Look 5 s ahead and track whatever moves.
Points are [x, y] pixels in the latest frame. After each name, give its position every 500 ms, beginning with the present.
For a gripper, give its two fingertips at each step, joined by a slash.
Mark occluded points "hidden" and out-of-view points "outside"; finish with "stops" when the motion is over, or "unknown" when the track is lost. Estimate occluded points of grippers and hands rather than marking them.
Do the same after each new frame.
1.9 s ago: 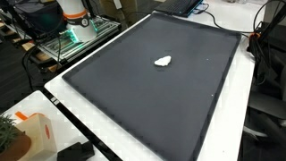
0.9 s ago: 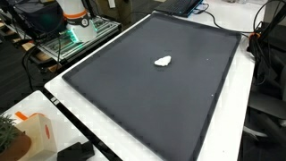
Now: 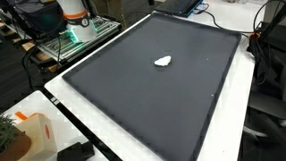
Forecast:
gripper: [152, 5]/outside [134, 26]/[148, 19] [139, 26]/[153, 18] [143, 35]/[159, 25] [142, 39]/[156, 31] [141, 43]/[155, 35] [143, 43]/[156, 35] [150, 39]/[162, 29] [146, 49]/[158, 40] [149, 59]/[161, 49] [152, 55]/[164, 45]

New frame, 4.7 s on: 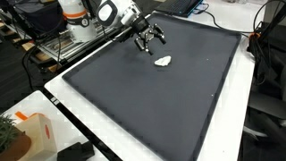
gripper: [152, 55]/[164, 45] [153, 55]/[164, 45] [155, 53]/[166, 43] [156, 52]/[168, 43] [159, 52]/[172, 44] [160, 50]/[173, 43] [160, 46]/[173, 39] [160, 46]/[174, 39] [163, 42]/[178, 35] stops

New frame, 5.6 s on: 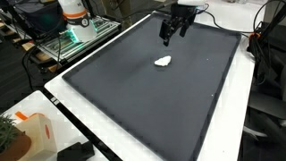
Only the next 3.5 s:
gripper: [164, 47]/[179, 38] [169, 53]/[184, 45] [171, 54]/[185, 47] [171, 54]/[185, 47] [169, 53]/[182, 46] [166, 54]/[180, 47] [164, 57]/[178, 50] [163, 59]/[176, 53]

